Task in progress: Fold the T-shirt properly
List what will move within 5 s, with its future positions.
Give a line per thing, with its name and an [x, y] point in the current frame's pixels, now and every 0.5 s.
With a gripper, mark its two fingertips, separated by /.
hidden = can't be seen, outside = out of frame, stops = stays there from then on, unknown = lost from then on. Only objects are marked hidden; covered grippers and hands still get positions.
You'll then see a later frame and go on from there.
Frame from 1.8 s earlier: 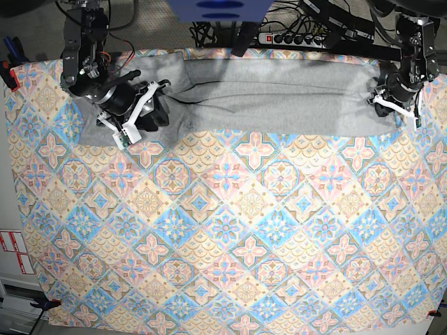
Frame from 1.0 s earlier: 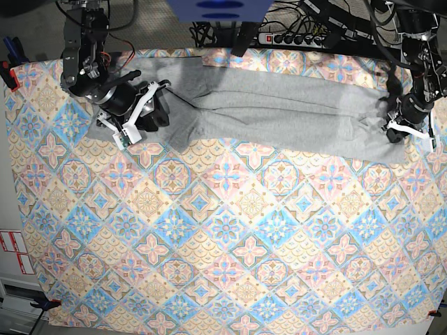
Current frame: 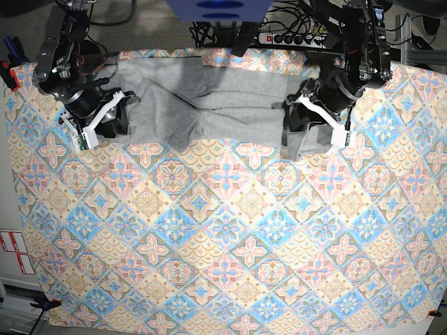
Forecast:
grey T-shirt with black lettering: [210, 106] [208, 106] [208, 106] [208, 106] [208, 106] [208, 106] [208, 106] [209, 111] [209, 116] [210, 121] [208, 124]
robot's left gripper: [289, 125]/[287, 125] [283, 122]/[274, 121] [325, 137]/[315, 136] [343, 125]/[333, 126] [343, 126]/[333, 127] [343, 126]/[332, 127] [343, 126]/[332, 127] [343, 131]/[333, 132] [343, 131]/[333, 133] [344, 134]/[335, 135] [345, 135]/[335, 136]
robot's right gripper: [126, 124]/[116, 126] [125, 125]/[116, 128] [125, 122]/[115, 125] [108, 105]/[96, 106] [114, 102]/[102, 101] [121, 104]/[107, 103] [118, 103]/[103, 103] [130, 99]/[119, 101] [135, 101]/[133, 101] [111, 138]/[110, 138] [119, 132]/[117, 132]

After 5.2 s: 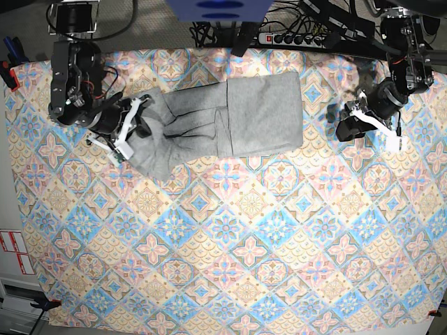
grey T-shirt with black lettering: [218, 124] [243, 119] [247, 118] [250, 116] stops
robot's left gripper: [345, 134]/[335, 136] [345, 126]/[335, 128] [344, 122]/[334, 123] [344, 122]/[334, 123] [341, 122]/[331, 124] [341, 119]/[331, 121] [338, 111]/[332, 112] [303, 107]/[302, 107] [301, 103]/[300, 103] [326, 116]/[325, 115] [276, 88]/[275, 87]
robot's right gripper: [143, 126]/[142, 127] [208, 133]/[206, 135] [258, 133]/[257, 136] [264, 111]/[260, 120] [232, 147]/[227, 153] [262, 126]/[260, 130] [286, 142]/[284, 146] [262, 158]/[260, 161] [248, 135]/[245, 138] [220, 153]/[217, 157] [222, 158]/[219, 161]

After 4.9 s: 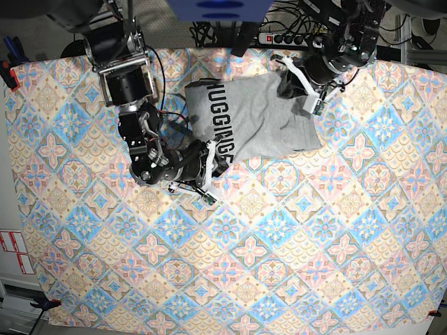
grey T-shirt with black lettering: [251, 117] [248, 113] [243, 122] [243, 129] [251, 133] [223, 146] [187, 159] [137, 173] [127, 176] [135, 171] [142, 165]
robot's left gripper: [281, 92]/[280, 91] [288, 98]/[287, 98] [290, 146]/[289, 146] [293, 179]/[292, 179] [363, 132]/[362, 132] [371, 128]/[370, 128] [370, 128]/[370, 128] [370, 125]/[369, 125] stops
robot's right gripper: [220, 158]/[217, 161] [203, 136]/[201, 139] [179, 102]/[176, 106] [209, 110]/[207, 115] [268, 106]/[266, 111] [264, 115]/[262, 117] [196, 152]/[194, 153] [141, 177]/[139, 178] [129, 166]/[127, 167] [161, 141]/[159, 143] [145, 141]/[143, 143]

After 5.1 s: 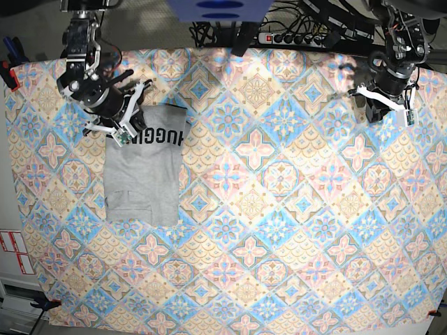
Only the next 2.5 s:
robot's left gripper: [367, 119]/[366, 119] [367, 75]/[366, 75] [362, 19]/[362, 19] outside outside [301, 11]/[301, 11]
robot's right gripper: [139, 125]/[137, 127] [116, 65]/[116, 65] outside outside outside outside

